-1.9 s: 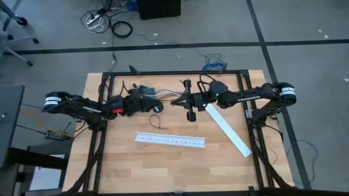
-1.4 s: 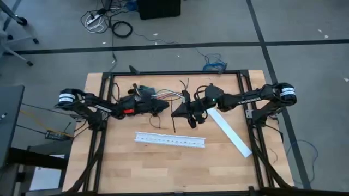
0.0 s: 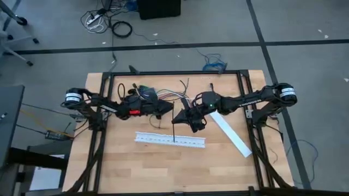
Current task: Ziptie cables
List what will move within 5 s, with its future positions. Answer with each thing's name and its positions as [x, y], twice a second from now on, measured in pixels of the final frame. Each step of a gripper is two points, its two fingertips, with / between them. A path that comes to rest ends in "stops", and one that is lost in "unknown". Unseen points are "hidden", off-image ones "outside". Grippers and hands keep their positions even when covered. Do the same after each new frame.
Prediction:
black zip tie: [173, 122] [174, 123] [174, 124] [173, 119] [172, 112] [171, 107] [171, 107] [171, 107] [170, 106] [169, 104] [165, 105]
left gripper: [174, 108]/[173, 104] [174, 108]/[174, 105] [175, 109]/[174, 106] [174, 107]/[173, 104] [173, 104]/[172, 102] [172, 101]/[171, 100] [171, 101]/[171, 100] [170, 101]/[170, 100] [168, 99]/[167, 98] [166, 97]/[165, 95] [161, 95]/[160, 94]
right gripper: [171, 122]/[171, 121] [171, 124]/[171, 123] [172, 125]/[172, 124] [171, 123]/[171, 122] [171, 120]/[171, 119] [170, 118]/[170, 117] [171, 118]/[171, 117] [172, 119]/[172, 118] [172, 120]/[172, 119] [172, 122]/[171, 119] [170, 117]/[170, 114]

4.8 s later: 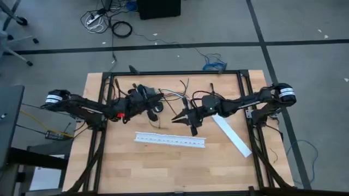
black zip tie: [168, 103] [163, 108] [163, 110] [163, 111] [163, 112] [163, 110] [164, 108] [164, 108] [164, 109] [165, 111] [168, 111]
left gripper: [164, 95]/[164, 94] [158, 95]/[158, 94] [158, 95]/[158, 93] [159, 93]/[159, 92] [160, 93]/[159, 92] [159, 91]/[159, 90] [159, 88]/[158, 87] [159, 88]/[159, 87] [160, 95]/[160, 94] [163, 101]/[163, 100] [168, 104]/[167, 102]
right gripper: [172, 122]/[171, 120] [167, 115]/[167, 112] [165, 119]/[163, 115] [165, 123]/[164, 119] [165, 125]/[165, 123] [166, 127]/[166, 126] [167, 128]/[167, 127] [167, 127]/[167, 126] [166, 125]/[166, 124] [167, 122]/[167, 121] [170, 120]/[170, 119]

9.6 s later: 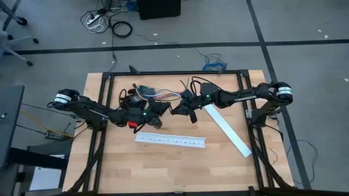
black zip tie: [170, 109] [170, 109] [170, 109] [171, 109] [171, 109] [171, 110] [172, 111] [172, 111] [173, 114] [175, 117] [176, 117]
left gripper: [170, 103]/[170, 102] [170, 103]/[169, 102] [171, 104]/[171, 103] [171, 104]/[171, 103] [171, 104]/[171, 103] [171, 104]/[171, 103] [171, 105]/[171, 103] [170, 106]/[170, 105] [172, 110]/[171, 109] [174, 113]/[174, 112] [175, 112]/[175, 112]
right gripper: [171, 114]/[171, 112] [171, 113]/[171, 112] [171, 115]/[171, 113] [171, 115]/[171, 113] [171, 115]/[171, 114] [172, 116]/[171, 113] [172, 116]/[171, 112] [175, 115]/[173, 109] [176, 114]/[174, 106] [178, 111]/[175, 104] [178, 110]/[175, 105]

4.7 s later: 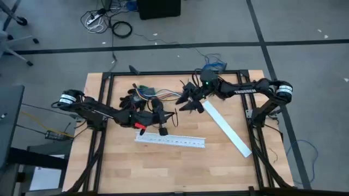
black zip tie: [176, 118] [176, 117] [176, 116] [176, 115] [175, 114] [176, 107] [173, 110] stops
left gripper: [175, 113]/[174, 113] [175, 112]/[175, 111] [176, 110]/[175, 109] [176, 110]/[175, 109] [177, 114]/[174, 107] [177, 112]/[174, 103] [177, 111]/[175, 102] [177, 111]/[175, 103] [177, 109]/[175, 105] stops
right gripper: [179, 110]/[176, 104] [178, 110]/[175, 105] [176, 110]/[174, 106] [175, 111]/[174, 109] [174, 108]/[174, 107] stops

